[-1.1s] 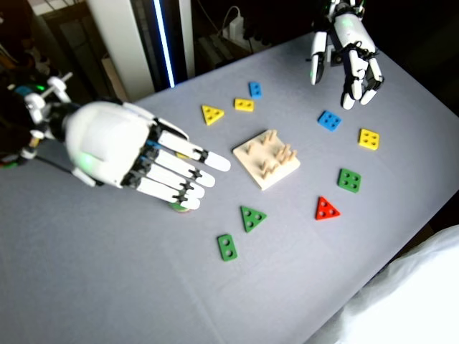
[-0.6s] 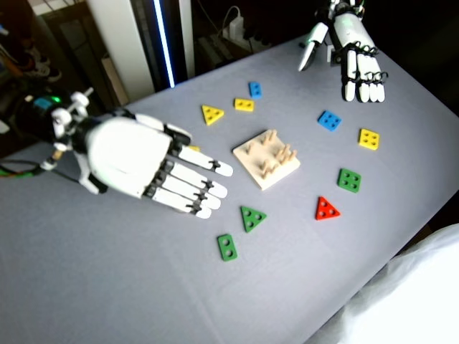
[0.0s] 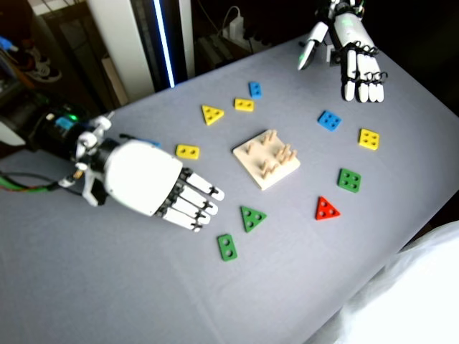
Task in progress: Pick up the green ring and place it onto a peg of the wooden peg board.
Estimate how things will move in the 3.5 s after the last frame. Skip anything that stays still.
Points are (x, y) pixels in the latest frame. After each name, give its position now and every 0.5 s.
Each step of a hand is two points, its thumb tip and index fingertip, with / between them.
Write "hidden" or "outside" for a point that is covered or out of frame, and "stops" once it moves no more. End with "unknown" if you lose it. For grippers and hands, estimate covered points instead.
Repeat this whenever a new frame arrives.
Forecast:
left robot hand: (174, 172)/(222, 196) (175, 184)/(216, 202) (191, 175)/(224, 187) (212, 160)/(235, 166) (231, 148)/(250, 149) (250, 138)/(270, 138) (251, 138)/(273, 137) (260, 127)/(293, 124)

